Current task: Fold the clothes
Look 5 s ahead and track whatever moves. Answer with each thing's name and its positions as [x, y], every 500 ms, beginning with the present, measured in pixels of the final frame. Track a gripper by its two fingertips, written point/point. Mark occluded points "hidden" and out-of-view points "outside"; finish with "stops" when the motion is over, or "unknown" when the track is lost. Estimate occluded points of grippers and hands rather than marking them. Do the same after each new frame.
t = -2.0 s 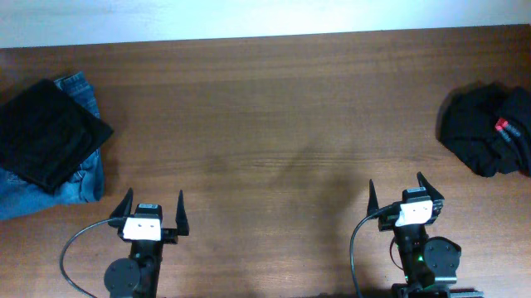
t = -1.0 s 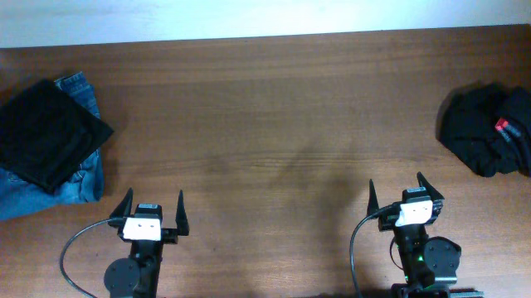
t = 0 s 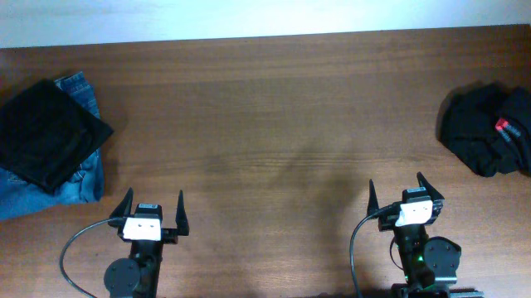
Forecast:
robot's left gripper: [132, 192]/[178, 193] [131, 192]/[177, 193] [113, 197]/[160, 191] [113, 199]/[159, 190] [98, 189]/[149, 180] [102, 156]/[152, 152] [122, 136]/[169, 137] [129, 136]/[174, 138] stops
robot's right gripper: [372, 181]/[417, 174] [372, 181]/[417, 174] [372, 181]/[417, 174] [371, 181]/[413, 178] [380, 161]/[423, 160] [389, 125]/[432, 129] [455, 93]/[502, 103] [490, 107]/outside [493, 108]/outside [495, 113]/[524, 118] [508, 80]/[508, 80]

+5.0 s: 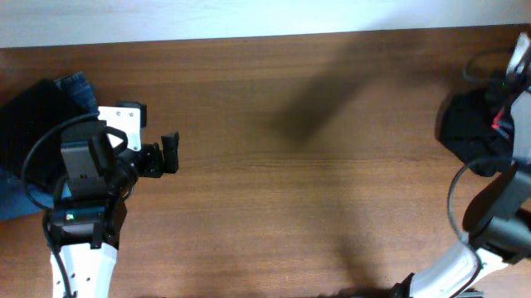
black leggings with red-trimmed waistband: [510, 121] [368, 53] [382, 105] [384, 101] [381, 99] [370, 102] [289, 124] [292, 134] stops
robot's left gripper: [129, 136]/[174, 138] [128, 133]/[174, 136] [128, 133]/[174, 135] [128, 133]/[174, 135] [128, 133]/[174, 135] [128, 133]/[174, 135] [127, 132]/[173, 134] [133, 138]/[178, 140] [188, 152]/[224, 166] [197, 153]/[228, 167] [206, 140]/[207, 140]
robot's right gripper: [508, 80]/[508, 80] [433, 10]/[433, 10] [427, 12]/[427, 12] [408, 13]/[408, 13] [408, 13]/[408, 13] [369, 20]/[369, 20] [351, 18]/[379, 9] [384, 60]/[431, 53] stops

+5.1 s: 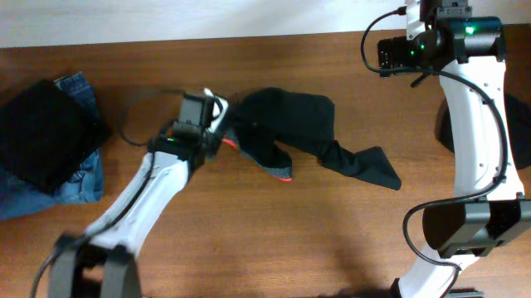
black leggings with red-trimmed waistband: [295, 132] [245, 131] [233, 132] [228, 132] [228, 132] [228, 131] [241, 114] [263, 92] [245, 129] [265, 137] [261, 138]
robot's left gripper: [199, 125]/[200, 125] [158, 83]/[158, 83] [133, 85]/[134, 85] [123, 86]/[124, 86] [123, 86]/[124, 86] [123, 86]/[124, 86] [122, 81]/[122, 81] [99, 77]/[100, 77] [69, 111]/[70, 111] [78, 120]/[79, 120] [132, 85]/[132, 85]
robot's right gripper: [384, 62]/[431, 55] [364, 71]/[406, 63] [309, 112]/[337, 86] [267, 138]/[287, 108] [260, 148]/[279, 117] [261, 136]/[262, 134] [339, 68]/[339, 68] [421, 45]/[421, 45] [456, 70]/[457, 70] [477, 90]/[477, 90] [407, 64]/[408, 64]

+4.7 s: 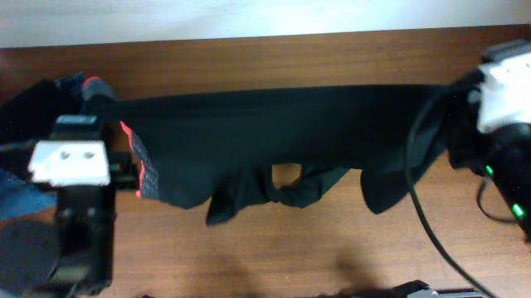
black leggings with red-trimmed waistband: [264, 142] [259, 135] [257, 133] [257, 134] [257, 134] [257, 134] [262, 131] [265, 130] [265, 135] stops
robot's left gripper: [95, 118]/[96, 118] [133, 59]/[140, 59] [123, 83]/[168, 88] [147, 111]/[190, 118] [149, 112]/[191, 119] stops
robot's right gripper: [461, 87]/[462, 87] [371, 46]/[395, 37] [360, 81]/[401, 65] [343, 123]/[373, 101] [343, 144]/[364, 128] [347, 141]/[357, 134] [357, 136]/[357, 136] [409, 76]/[425, 76] [403, 120]/[426, 122] [399, 104]/[423, 106] [389, 108]/[415, 110]

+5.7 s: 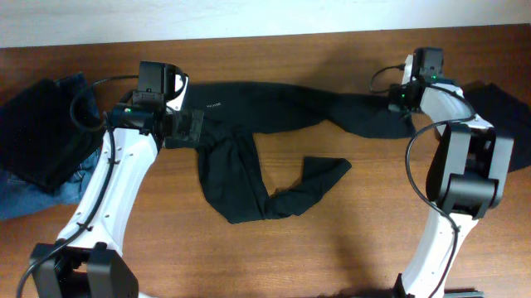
black leggings with red-trimmed waistband: [265, 135] [266, 133] [267, 132] [268, 130] [269, 129] [270, 128] [270, 128] [270, 128] [270, 128] [274, 127] [279, 125]
robot's left gripper: [149, 116]/[191, 123] [149, 116]/[191, 123] [149, 116]/[191, 123] [149, 116]/[191, 123] [150, 116]/[192, 123] [145, 122]/[187, 129] [132, 128]/[174, 130] stops
robot's right gripper: [399, 100]/[400, 101] [397, 62]/[431, 71] [396, 92]/[399, 92] [387, 95]/[390, 95] [381, 78]/[396, 80] [378, 62]/[410, 67] [374, 90]/[411, 93] [341, 148]/[375, 146] [328, 171]/[354, 170] [355, 167]/[355, 168] [407, 171]/[407, 171]

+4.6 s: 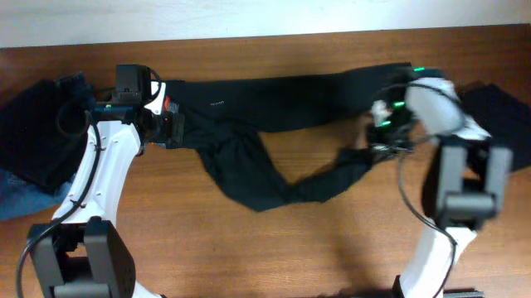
black leggings with red-trimmed waistband: [275, 127] [280, 125] [284, 123] [286, 123] [286, 123] [286, 124] [286, 124] [285, 123] stops
robot's right gripper: [372, 163]/[372, 163] [408, 166]/[408, 167] [428, 164]/[439, 170] [414, 167]/[431, 174] [371, 179]/[399, 178] [371, 170]/[383, 167] [353, 190]/[354, 190] [385, 146]/[405, 150] [372, 166]/[392, 165] [372, 172]/[378, 171] [358, 140]/[360, 140]

